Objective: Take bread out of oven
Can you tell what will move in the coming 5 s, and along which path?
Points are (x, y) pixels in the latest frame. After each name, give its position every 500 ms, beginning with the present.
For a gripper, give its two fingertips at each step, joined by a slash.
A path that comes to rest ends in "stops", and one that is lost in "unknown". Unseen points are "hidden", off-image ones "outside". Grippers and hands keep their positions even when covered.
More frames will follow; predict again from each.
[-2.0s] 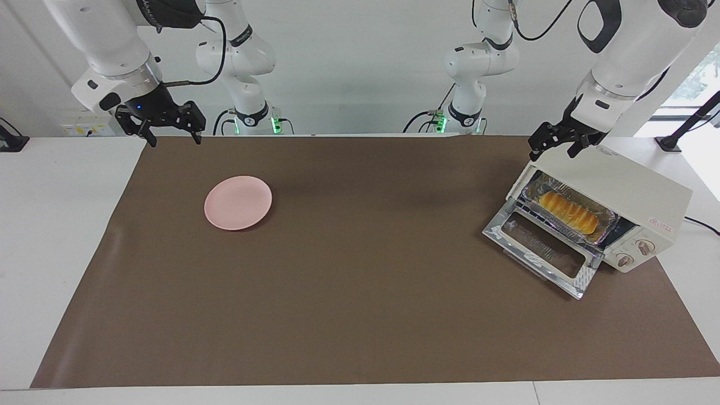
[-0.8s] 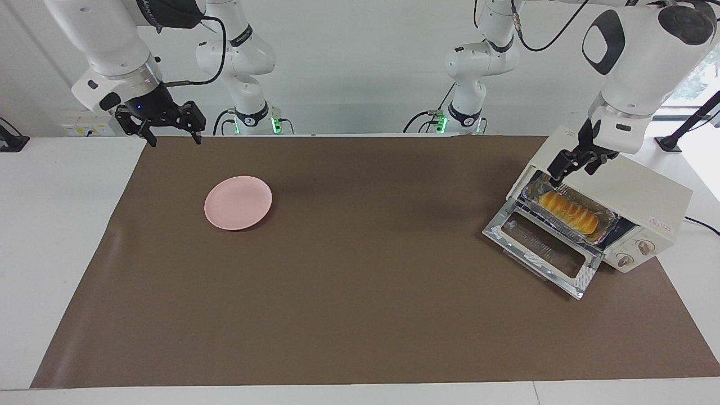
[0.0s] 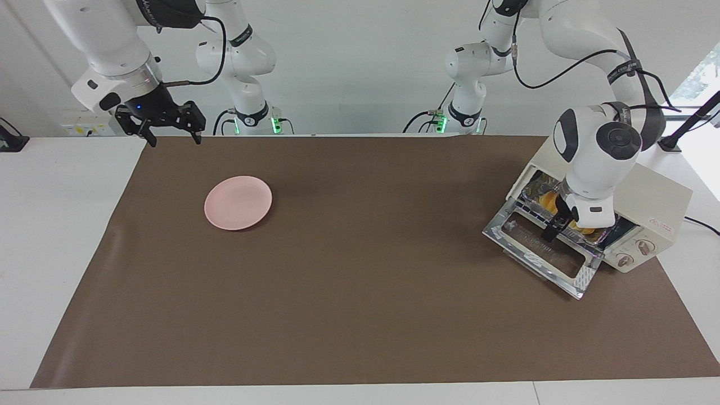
foil tray: (568, 209) (568, 209) (565, 214) (541, 226) (453, 236) (380, 239) (369, 232) stops
golden ridged bread loaf: (568, 213) (568, 213) (565, 219) (540, 231) (445, 241) (376, 244) (367, 237) stops
robot's left gripper: (550, 240)/(570, 218) (540, 239)/(556, 217) (539, 232)/(545, 224) (512, 234)/(512, 233) (397, 234)/(398, 234) (357, 233)/(357, 233) (348, 226)/(350, 226) (352, 236)/(377, 232) (474, 224)/(509, 212) (543, 157)/(579, 147) (534, 145)/(570, 137)
robot's right gripper: (156, 144)/(197, 141) (156, 144)/(196, 141) (156, 144)/(196, 141) (155, 144)/(196, 141) (155, 144)/(196, 142) (155, 144)/(195, 142) (154, 144)/(194, 142) (155, 144)/(195, 142) (199, 151)/(239, 151) (270, 184)/(305, 188) (319, 216)/(351, 222)

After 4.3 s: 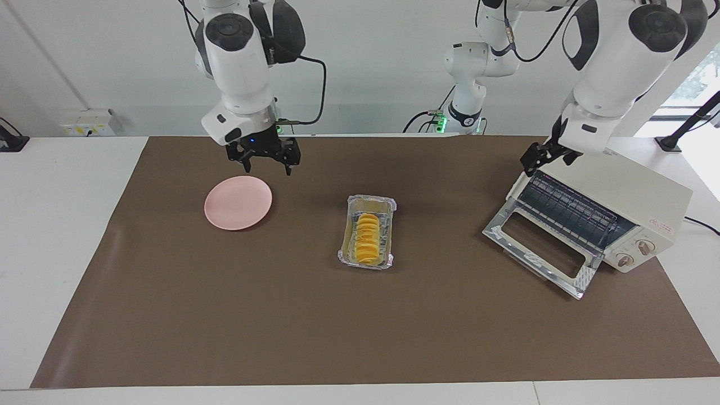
foil tray: (368, 233) (368, 233) (368, 233) (368, 233) (366, 234) (359, 239) (291, 256) (246, 275) (241, 283) stops
golden ridged bread loaf: (367, 239) (367, 239) (367, 239) (367, 239) (365, 239) (355, 244) (290, 261) (246, 282) (242, 289) stops
robot's left gripper: (528, 176)/(564, 165) (538, 145)/(573, 136) stops
robot's right gripper: (246, 169)/(283, 171) (302, 205)/(335, 210) (333, 228)/(362, 235) (334, 235)/(356, 240) (347, 238)/(347, 238) (341, 237)/(341, 237) (270, 259)/(270, 259) (217, 284)/(218, 284) (220, 292)/(220, 292) (211, 291)/(227, 289) (202, 281)/(238, 276)

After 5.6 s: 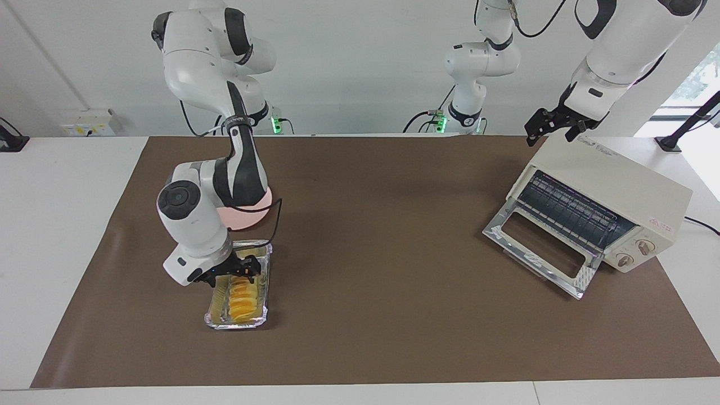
golden ridged bread loaf: (243, 291) (243, 291) (241, 291) (236, 267) (231, 241) (231, 206) (241, 198) (244, 201) (249, 202) stops
robot's right gripper: (217, 289)/(252, 286) (227, 293)/(256, 291) (236, 294)/(245, 293) (234, 289)/(239, 288) (227, 259)/(232, 259) (230, 203)/(234, 203) (244, 198)/(247, 198) (247, 203)/(251, 203) (237, 203)/(259, 202) (218, 190)/(250, 188) (192, 160)/(230, 156)

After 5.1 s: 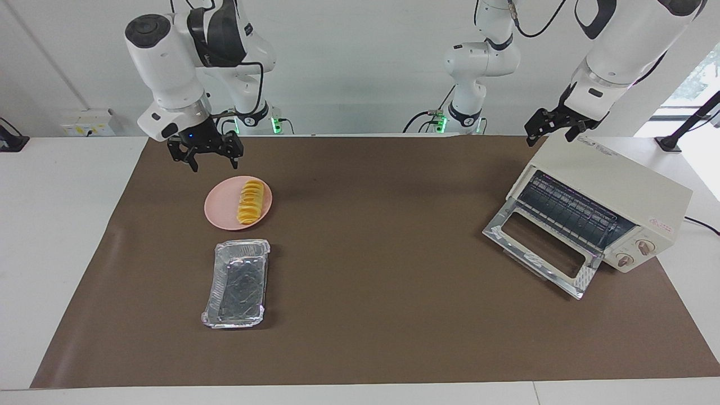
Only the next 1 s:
robot's right gripper: (182, 151)/(221, 146) (161, 142)/(200, 137) (155, 150)/(195, 145)

